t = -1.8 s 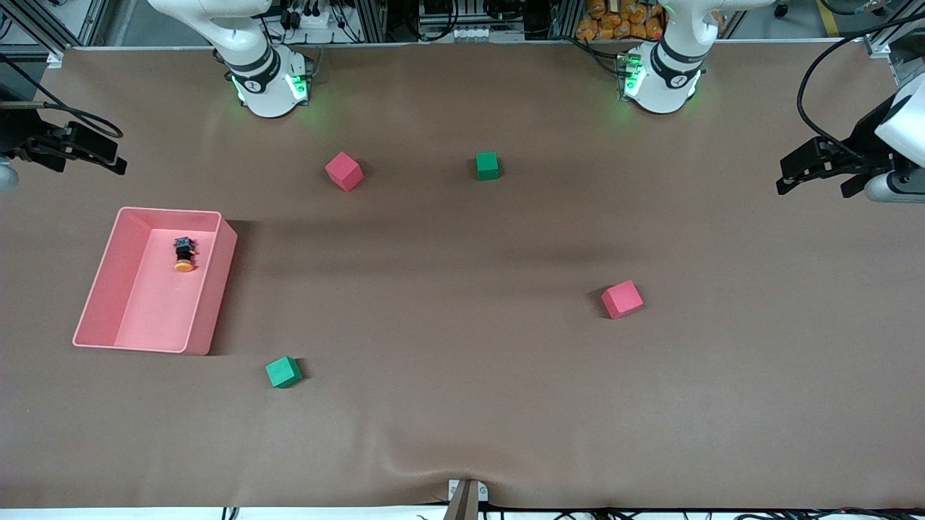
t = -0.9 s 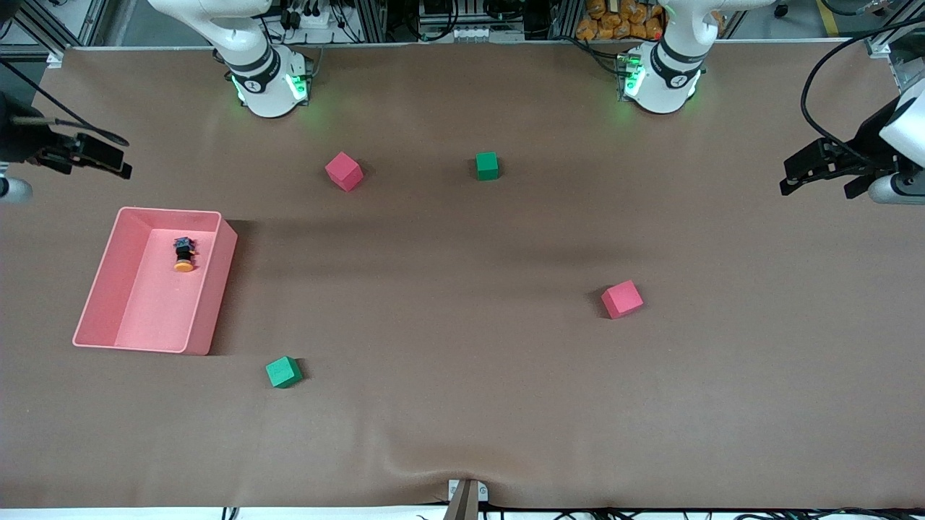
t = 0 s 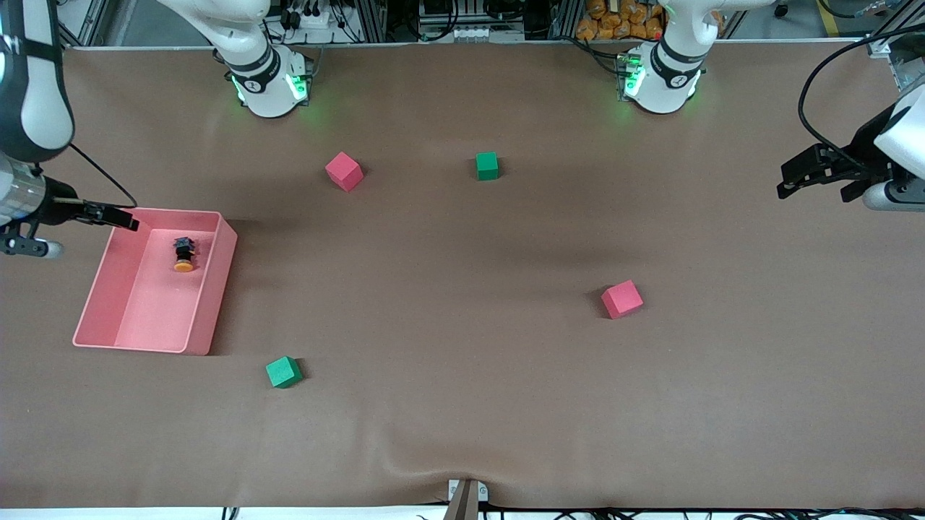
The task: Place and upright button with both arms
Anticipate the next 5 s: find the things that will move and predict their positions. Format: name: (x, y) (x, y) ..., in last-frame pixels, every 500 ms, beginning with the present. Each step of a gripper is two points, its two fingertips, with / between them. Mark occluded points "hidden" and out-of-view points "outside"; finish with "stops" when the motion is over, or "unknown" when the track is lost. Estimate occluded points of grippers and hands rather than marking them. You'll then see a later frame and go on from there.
black push button with orange cap: (184, 254) (184, 254) (184, 254) (184, 254) (184, 254) (184, 254) (183, 254) (179, 257) (187, 262) (206, 269) (224, 276)
robot's right gripper: (95, 220)/(135, 226) (124, 236)/(162, 242) (132, 240)/(168, 246) (144, 247)/(179, 251) (159, 253)/(193, 256) (161, 254)/(195, 257) (176, 256)/(191, 258) (175, 257)/(189, 259) (159, 255)/(175, 256) (156, 259)/(173, 257) (204, 282)/(223, 276)

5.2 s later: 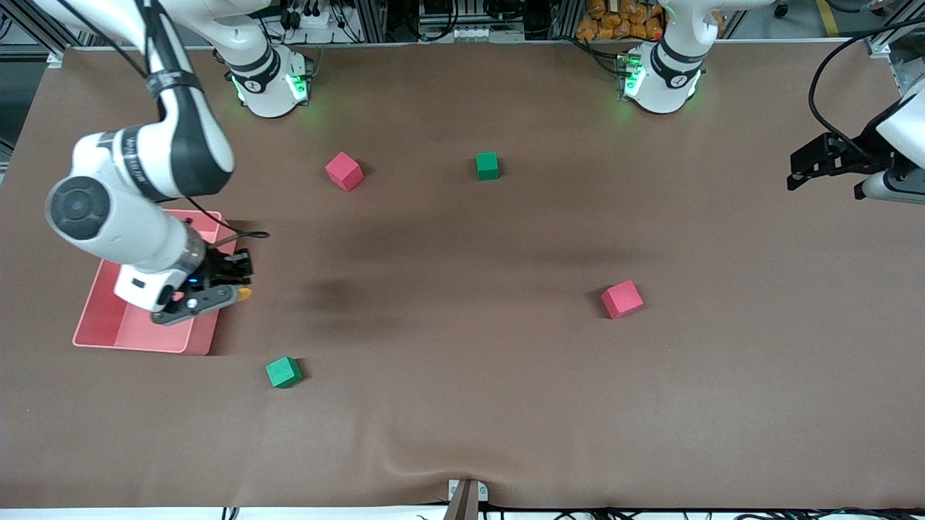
black push button with orange cap: (240, 279) (328, 293) (418, 302) hidden hidden hidden (480, 279) stops
robot's left gripper: (791, 186)/(853, 194) (789, 186)/(851, 194) (784, 186)/(846, 194) (777, 187)/(838, 195) (775, 187)/(836, 196) (770, 189)/(830, 198) (763, 188)/(823, 198) (711, 195)/(768, 204) (643, 214)/(691, 219) (549, 220)/(596, 221) (498, 242)/(541, 239)
robot's right gripper: (229, 287)/(248, 280) (316, 304)/(334, 295) (405, 311)/(421, 304) (442, 300)/(459, 295) (462, 281)/(478, 278) (468, 274)/(483, 272) (436, 294)/(476, 293) (391, 284)/(436, 285) (311, 276)/(360, 274) (199, 257)/(250, 249) (103, 240)/(154, 236)

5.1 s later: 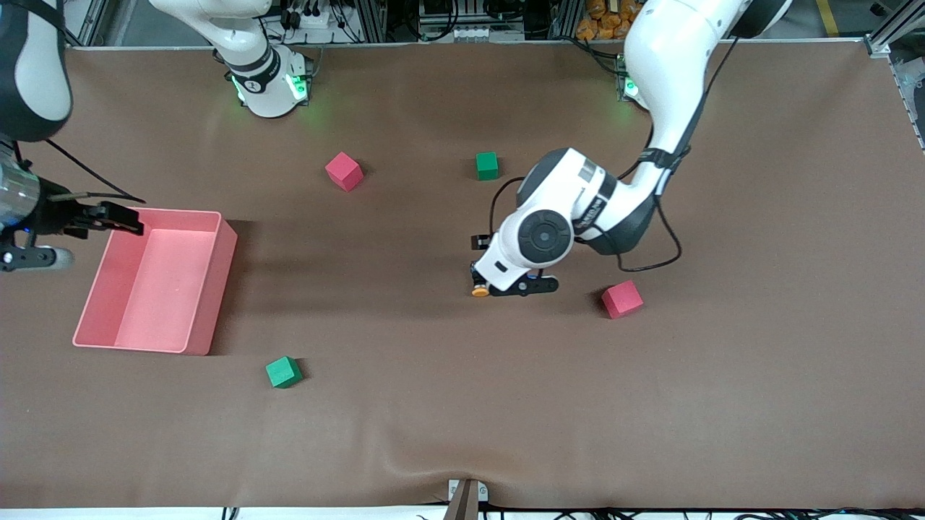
robot's left gripper: (486, 243)/(528, 239) (471, 263)/(511, 259) (461, 270)/(499, 267) (463, 271)/(498, 268) (463, 271)/(491, 269) (465, 272)/(493, 270) (470, 273)/(492, 271) (473, 274)/(489, 273) (469, 279)/(486, 278) (459, 275)/(476, 271) (448, 269)/(465, 262)
robot's right gripper: (90, 234)/(141, 231) (60, 207)/(115, 204) (62, 183)/(124, 179) (50, 180)/(111, 179) (37, 180)/(97, 180) (40, 179)/(101, 178) stops

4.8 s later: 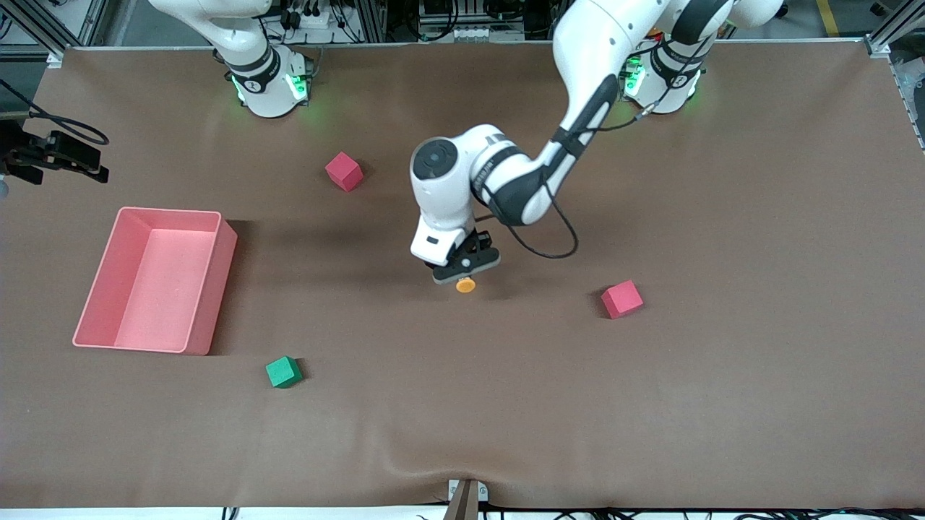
black push button with orange cap: (464, 276) (463, 273) (467, 265) (469, 259) (472, 254) stops
robot's left gripper: (452, 272)/(469, 266) (449, 273)/(464, 264) (459, 267)/(474, 257) (463, 258)/(478, 247) (464, 262)/(477, 252) (468, 260)/(481, 250) (468, 258)/(481, 249) (471, 259)/(483, 250) (471, 260)/(484, 250) (467, 261)/(485, 247) (454, 257)/(483, 236)

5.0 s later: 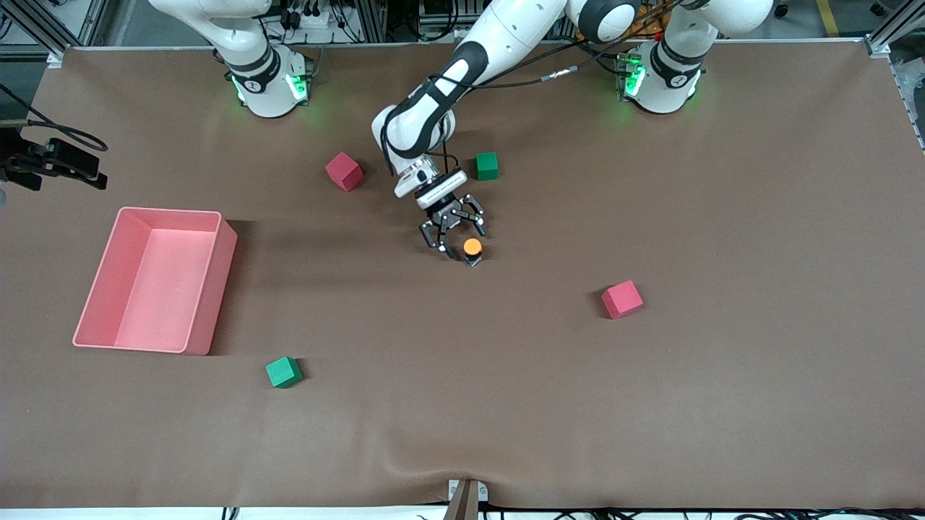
robot's left gripper: (453, 256)/(482, 235) (439, 241)/(469, 221) (426, 219)/(458, 198) (430, 219)/(467, 196) (479, 245)/(521, 219) (521, 282)/(568, 258) (601, 304)/(653, 283) (654, 274)/(707, 256) (717, 215)/(776, 202) (802, 191)/(864, 182) (827, 170)/(889, 161)

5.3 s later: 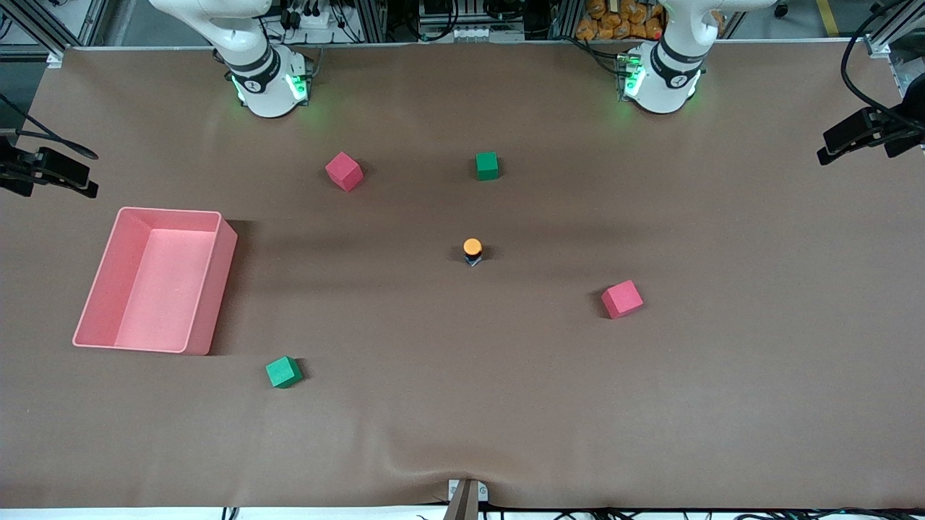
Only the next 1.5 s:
robot's left gripper: (822, 160)/(884, 152) (815, 171)/(875, 164) (812, 183)/(870, 176) (809, 183)/(869, 179)

